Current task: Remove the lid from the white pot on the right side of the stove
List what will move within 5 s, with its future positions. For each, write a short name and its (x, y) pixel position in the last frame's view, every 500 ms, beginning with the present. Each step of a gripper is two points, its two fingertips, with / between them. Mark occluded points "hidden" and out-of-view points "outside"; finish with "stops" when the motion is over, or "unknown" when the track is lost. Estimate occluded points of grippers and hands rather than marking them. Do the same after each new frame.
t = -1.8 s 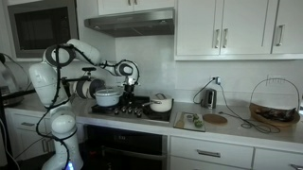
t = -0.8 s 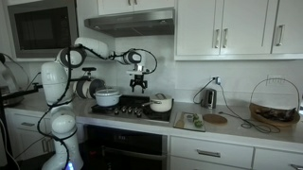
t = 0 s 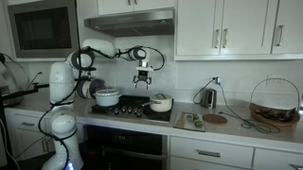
gripper: (147, 89)/(137, 88) (147, 90)/(137, 89) (152, 90)/(143, 90) (157, 90)/(148, 90) (159, 90)/(151, 90) (161, 92)/(154, 93) (163, 94)/(155, 94) (162, 94)/(155, 94) (161, 96)/(156, 96) (159, 97)/(158, 97) (159, 98)/(159, 98)

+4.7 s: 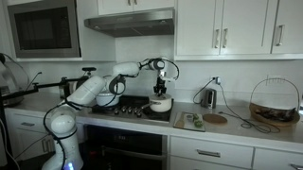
white pot lid with metal handle: (160, 97) (160, 96) (158, 95) (156, 94) (152, 91) (148, 90) (143, 90) (138, 90) (136, 92) (135, 95) (135, 96)
gripper: (159, 97)/(159, 97) (159, 97)/(159, 97) (157, 95)/(157, 95) (155, 95)/(155, 95) (151, 91)/(151, 91) (147, 90)/(147, 90) (143, 90)/(143, 90) (137, 90)/(137, 90) (135, 94)/(134, 94) (135, 96)/(135, 96) (134, 96)/(134, 96)

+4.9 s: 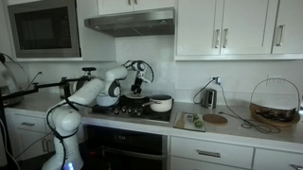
white pot lid with metal handle: (135, 95) (136, 98) (137, 101) (138, 102) stops
gripper: (134, 96)/(134, 96) (135, 99)/(135, 99) (136, 102)/(136, 102) (137, 103)/(137, 103) (138, 103)/(138, 103) (139, 104)/(139, 104) (140, 103)/(139, 103) (142, 100)/(138, 100) (147, 86)/(140, 86) (148, 70)/(140, 72) (148, 68)/(139, 69)

